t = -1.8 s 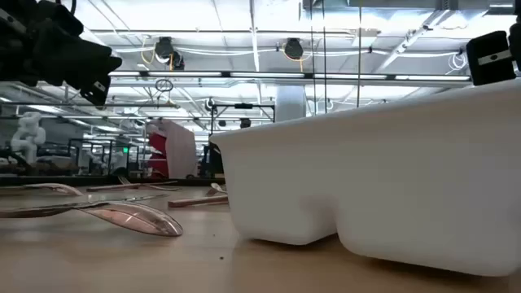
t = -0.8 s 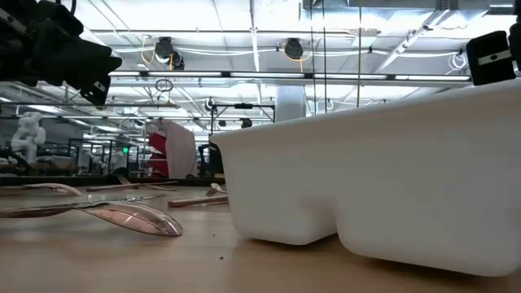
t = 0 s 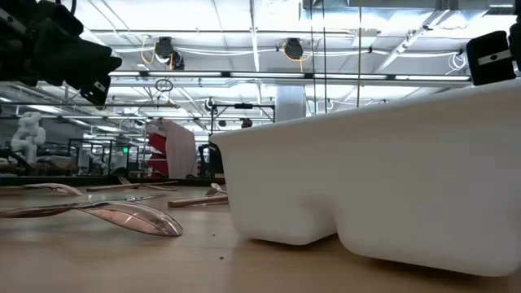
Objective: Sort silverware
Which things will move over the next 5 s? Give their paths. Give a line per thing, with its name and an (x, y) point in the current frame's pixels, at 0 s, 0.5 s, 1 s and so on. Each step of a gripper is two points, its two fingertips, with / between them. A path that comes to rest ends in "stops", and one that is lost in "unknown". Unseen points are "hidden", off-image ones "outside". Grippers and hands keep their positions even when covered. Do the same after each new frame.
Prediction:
robot's left gripper: (120, 64)/(110, 54) (120, 64)/(110, 54) (120, 64)/(110, 54) (120, 64)/(110, 54) (120, 64)/(110, 55) (117, 3)/outside outside outside outside (153, 7)/outside (151, 46)/(156, 39)
robot's right gripper: outside outside outside outside outside/(421, 14) (414, 15)/(408, 37) (412, 24)/(410, 44) outside/(416, 19) outside (345, 44)/(351, 47) (366, 110)/(366, 110)

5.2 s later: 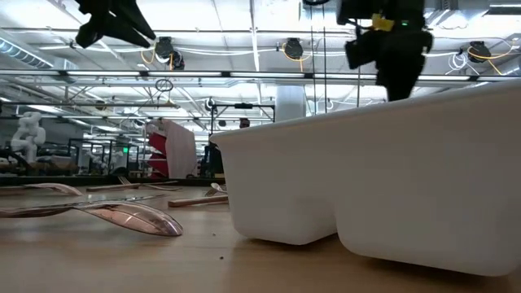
white cutlery tray: (383, 177) (383, 177) (384, 164) (391, 184) stops
robot's left gripper: (152, 49)/(158, 42) (152, 50)/(158, 44) (152, 52)/(158, 46) (152, 52)/(158, 46) (152, 52)/(159, 46) (148, 57)/(154, 51) (139, 68)/(146, 63) (131, 75)/(138, 71) (129, 77)/(135, 73) stops
robot's right gripper: (395, 119)/(395, 120) (418, 161)/(418, 161) (408, 186)/(408, 186) (406, 183)/(406, 183) (343, 108)/(344, 109) (274, 123)/(281, 125) (281, 163)/(287, 164) (267, 162)/(275, 164) (269, 180)/(278, 179) (277, 186)/(278, 186) (276, 162)/(276, 162)

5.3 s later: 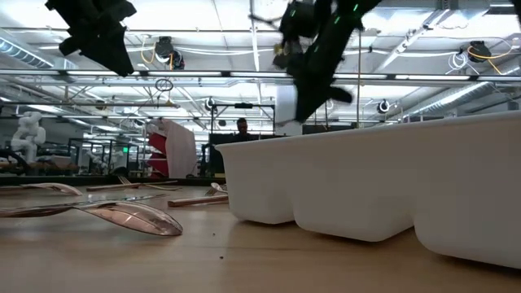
copper fork: (304, 121) (396, 57) (348, 106) (343, 59) (335, 23) (321, 29) (302, 26) (290, 21) (289, 21) (285, 34) (281, 57)
robot's left gripper: (128, 76)/(134, 74) (136, 69)/(142, 67) (146, 64)/(151, 61) (196, 46)/(199, 36) (259, 21)/(261, 7) (267, 11)/outside (261, 30)/(263, 17) (263, 29)/(264, 17) (263, 31)/(263, 28) (261, 28)/(261, 27) (247, 29)/(247, 28)
robot's right gripper: (301, 119)/(301, 119) (384, 70)/(384, 70) (337, 124)/(337, 124) (341, 61)/(341, 61) (329, 32)/(329, 32) (310, 33)/(310, 33) (298, 32)/(298, 32) (280, 24)/(280, 24) (281, 24)/(281, 24) (304, 36)/(305, 37) (341, 23)/(353, 27)

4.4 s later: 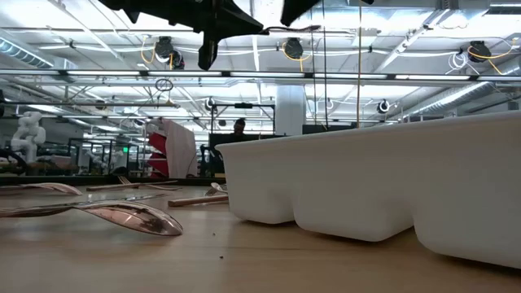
copper fork: (286, 29) (282, 53) (278, 76) (287, 98) (328, 113) (340, 127) (344, 138) hidden hidden hidden hidden
robot's left gripper: (263, 29)/(263, 28) (235, 22)/(235, 22) (292, 44)/(292, 44) (334, 61)/(334, 61) (355, 84)/(355, 84) (364, 105)/(362, 102) (367, 116)/(362, 108) (348, 105)/(346, 96) (252, 140)/(250, 136) (242, 134)/(231, 129) (254, 154)/(239, 156)
robot's right gripper: (287, 28)/(287, 28) (341, 28)/(352, 31) (349, 4)/(359, 9) outside outside outside outside stops

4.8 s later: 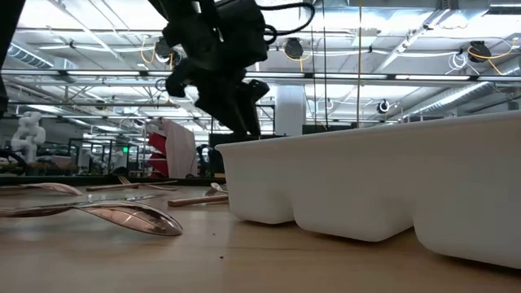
long copper utensil: (218, 199) (218, 199) (218, 199) (218, 199) (218, 199) (218, 199) (218, 199) (217, 188) (212, 189) (212, 196) (212, 196)
robot's left gripper: (257, 136)/(244, 137) (257, 164)/(242, 166) (274, 147)/(277, 142) (275, 166)/(279, 162) (276, 171)/(280, 169) (281, 177)/(287, 176) (283, 183)/(290, 185) (276, 201)/(282, 204) (274, 197)/(274, 197) (284, 175)/(284, 175) (244, 151)/(245, 151)
robot's right gripper: outside outside/(362, 0) outside/(364, 7) stops

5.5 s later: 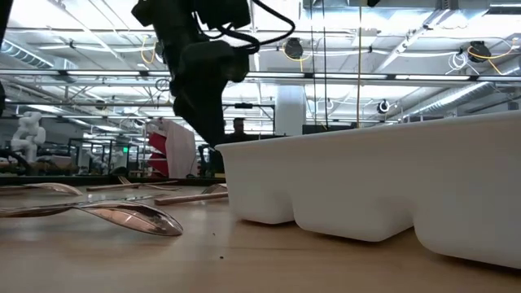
long copper utensil: (212, 196) (212, 196) (212, 196) (212, 196) (210, 195) (205, 189) (206, 177) (209, 194) stops
copper spoon: hidden hidden hidden hidden hidden hidden (241, 200) (232, 201) (229, 201) stops
robot's left gripper: (217, 146)/(223, 140) (228, 168)/(234, 165) (235, 183)/(242, 182) (233, 203)/(239, 205) (233, 206)/(234, 206) (221, 176)/(221, 176) (225, 154)/(225, 154) (233, 141)/(233, 141) (247, 156)/(252, 151) (242, 183)/(249, 182) (245, 187)/(253, 185)
robot's right gripper: (354, 2)/(369, 9) (361, 18)/(376, 23) (360, 17)/(376, 23) (359, 17)/(375, 23) (360, 17)/(375, 23) (360, 17)/(375, 22) (362, 18)/(377, 23) (361, 17)/(375, 22) (363, 18)/(374, 22) (365, 17)/(375, 20) (369, 11)/(379, 16)

